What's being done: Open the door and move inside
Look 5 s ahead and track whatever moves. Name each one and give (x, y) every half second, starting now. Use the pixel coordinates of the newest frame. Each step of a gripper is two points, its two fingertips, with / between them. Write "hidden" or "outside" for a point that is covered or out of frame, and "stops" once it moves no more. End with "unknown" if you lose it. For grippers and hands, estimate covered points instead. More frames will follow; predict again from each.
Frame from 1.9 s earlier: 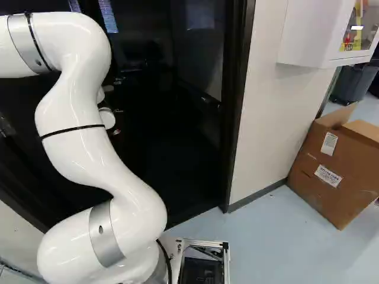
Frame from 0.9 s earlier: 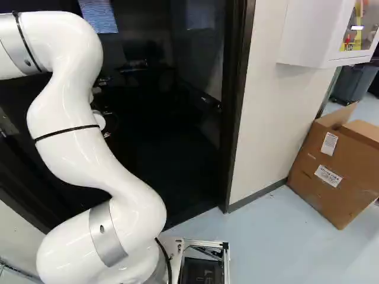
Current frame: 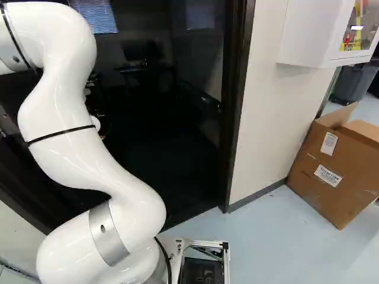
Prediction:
black robot gripper: (95, 101)/(117, 99) (92, 101)/(114, 100) (91, 102)/(114, 101) (92, 102)/(115, 101) (96, 103)/(119, 102) (101, 103)/(123, 102) (108, 104)/(131, 103) (114, 105)/(137, 104) (120, 106)/(143, 105) (127, 108)/(151, 107) (133, 109)/(157, 109)

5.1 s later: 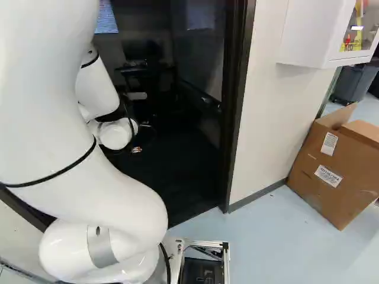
dark door: (52, 109) (52, 109) (52, 109) (52, 109) (52, 109) (52, 110) (52, 110) (51, 112) (48, 116) (51, 123) (54, 134)
black robot gripper: (134, 109)/(159, 109) (141, 111)/(166, 111) (147, 112)/(173, 112) (154, 113)/(180, 113) (158, 113)/(184, 113) stops

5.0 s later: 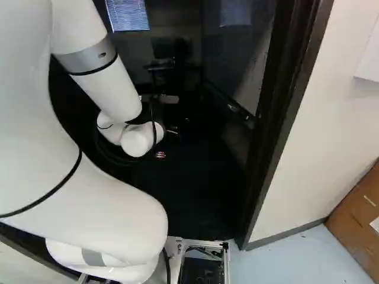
dark door: (54, 134) (57, 144) (59, 155) (57, 164) (53, 172) (47, 182) (40, 192) (32, 204) (25, 217) (19, 230) (17, 239)

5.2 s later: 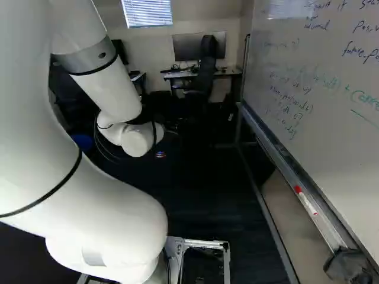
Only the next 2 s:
black robot gripper: (159, 114)/(185, 114) (159, 114)/(185, 114) (159, 114)/(185, 114) (160, 118)/(187, 118) (161, 123)/(189, 123)

